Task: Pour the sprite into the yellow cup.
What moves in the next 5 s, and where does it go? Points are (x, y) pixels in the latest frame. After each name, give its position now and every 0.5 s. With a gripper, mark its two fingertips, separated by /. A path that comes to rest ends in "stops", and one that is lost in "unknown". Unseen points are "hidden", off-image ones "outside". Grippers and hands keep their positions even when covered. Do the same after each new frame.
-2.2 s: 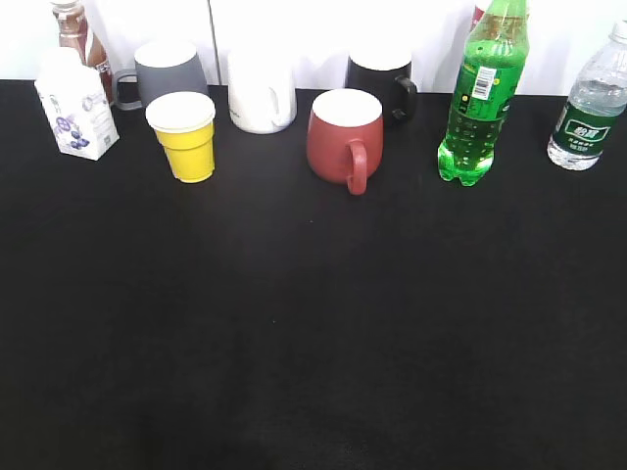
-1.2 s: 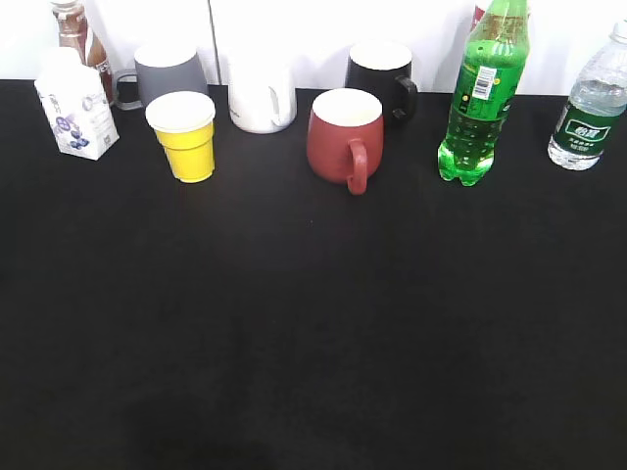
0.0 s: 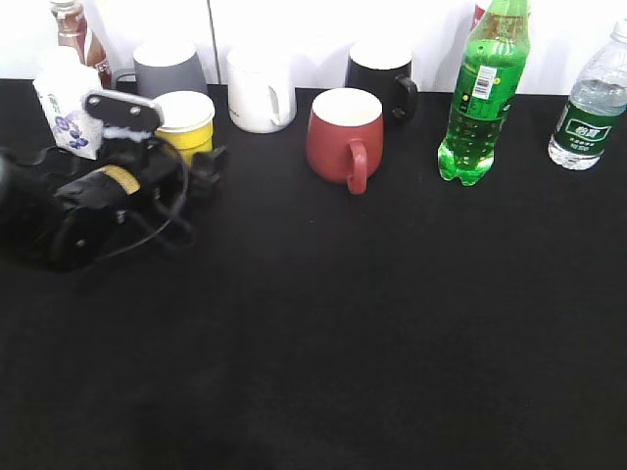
yellow paper cup: (184, 136) (179, 125) (177, 131) (179, 149) (179, 149) (183, 152) (201, 166) (219, 181) (233, 195) stops
green Sprite bottle: (483, 91) (483, 91) (483, 91) (483, 91) (483, 91) (479, 89) (451, 82) (424, 75) (395, 83) (367, 97) (354, 88)
robot's left gripper: (174, 148)/(221, 157) (191, 128)/(220, 133) (183, 112)/(215, 132) (197, 143)/(225, 169) (197, 143)/(225, 169) (197, 143)/(225, 169) (197, 143)/(225, 169) (214, 160)/(239, 187) (257, 189)/(279, 220) (267, 205)/(286, 239) (263, 198)/(283, 229)
robot's right gripper: outside outside outside (613, 123)/outside (504, 115)/(563, 119) (464, 133)/(523, 131) (446, 104)/(495, 103) (463, 89)/(507, 79) (379, 122)/(410, 78) (391, 128)/(413, 79) (383, 94)/(399, 42)

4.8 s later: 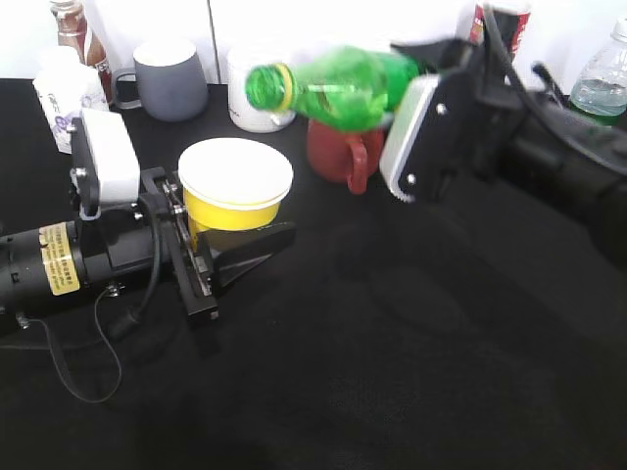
yellow paper cup: (235, 198) (235, 198) (236, 199) (236, 201) (216, 187) (155, 139) (186, 127) (193, 132) stops
green Sprite bottle: (355, 87) (353, 90) (353, 95) (360, 76) (386, 41) (433, 41) (439, 39) (440, 39) (470, 43) (473, 85) (468, 91)
robot's left gripper: (262, 198)/(283, 229) (263, 198)/(283, 229) (263, 199)/(283, 230) (263, 200)/(283, 232) (260, 196)/(281, 227) (154, 130)/(186, 140) (198, 122)/(224, 132) (200, 135)/(237, 150) (125, 152)/(172, 167) (34, 102)/(93, 119) (33, 103)/(92, 118)
robot's right gripper: (384, 103)/(403, 52) (384, 86)/(396, 34) (386, 85)/(394, 34) (388, 80)/(397, 29) (375, 71)/(413, 37) (393, 54)/(436, 40) (400, 51)/(444, 39) (400, 51)/(444, 39) (448, 42)/(493, 40) (443, 95)/(481, 95) (434, 98)/(485, 98)

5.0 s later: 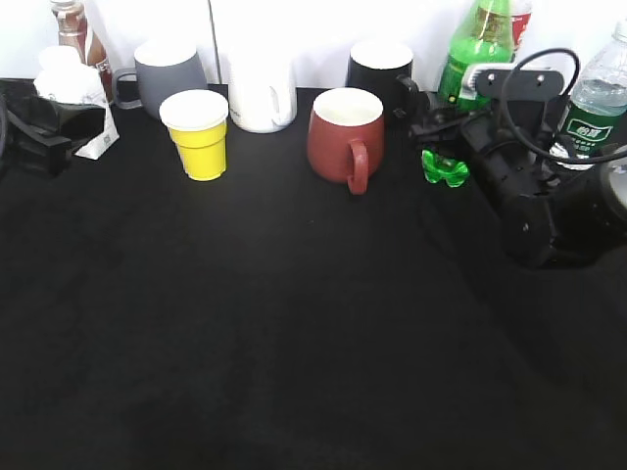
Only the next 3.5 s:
robot's left gripper: (33, 103)/(92, 118) (28, 132)/(86, 144) outside/(24, 409) outside stops
robot's right gripper: (435, 101)/(483, 101) (453, 134)/(508, 135) (599, 274)/outside outside stops

